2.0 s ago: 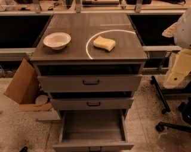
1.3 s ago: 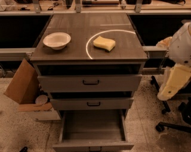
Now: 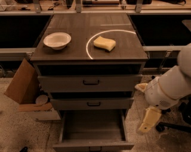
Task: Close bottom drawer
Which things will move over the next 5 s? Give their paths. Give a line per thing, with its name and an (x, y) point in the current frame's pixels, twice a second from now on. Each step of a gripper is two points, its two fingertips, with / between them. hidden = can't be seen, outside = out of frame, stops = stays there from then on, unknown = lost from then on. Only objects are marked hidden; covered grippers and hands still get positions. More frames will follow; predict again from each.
robot gripper with yellow fingers: (135, 87)/(141, 132) (127, 102)/(133, 144) (122, 110)/(128, 150) (116, 114)/(123, 151) (110, 119)/(118, 151) (108, 122)/(117, 151) (107, 123)/(116, 151) (106, 128)/(118, 151) (108, 133)/(120, 151) (111, 137)/(121, 151) (113, 148)/(121, 151)

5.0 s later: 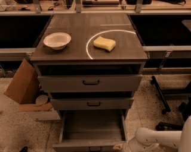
grey drawer with black handle: (94, 131) (94, 131) (94, 131) (94, 131) (94, 131) (94, 131) (94, 129) (94, 127) (94, 126) (93, 123) (93, 119)
robot gripper with yellow fingers: (113, 148)/(121, 151) (116, 150)/(120, 151) (117, 151)/(119, 151) (117, 151)/(118, 151) (118, 151)/(118, 151) (115, 150)/(116, 151) (114, 148)/(115, 150) (113, 145)/(114, 148) (113, 145)/(114, 148) (112, 140)/(113, 142) (111, 133)/(112, 136)

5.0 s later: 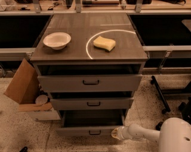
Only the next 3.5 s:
grey drawer with black handle: (93, 119) (93, 116) (93, 113) (93, 111) (93, 111) (93, 110) stops
robot gripper with yellow fingers: (111, 133)/(112, 136) (111, 129)/(112, 131) (110, 124)/(111, 127) (110, 123)/(111, 125) (110, 121)/(111, 123) (110, 120)/(111, 122) (110, 119)/(111, 121) (111, 120)/(112, 122)

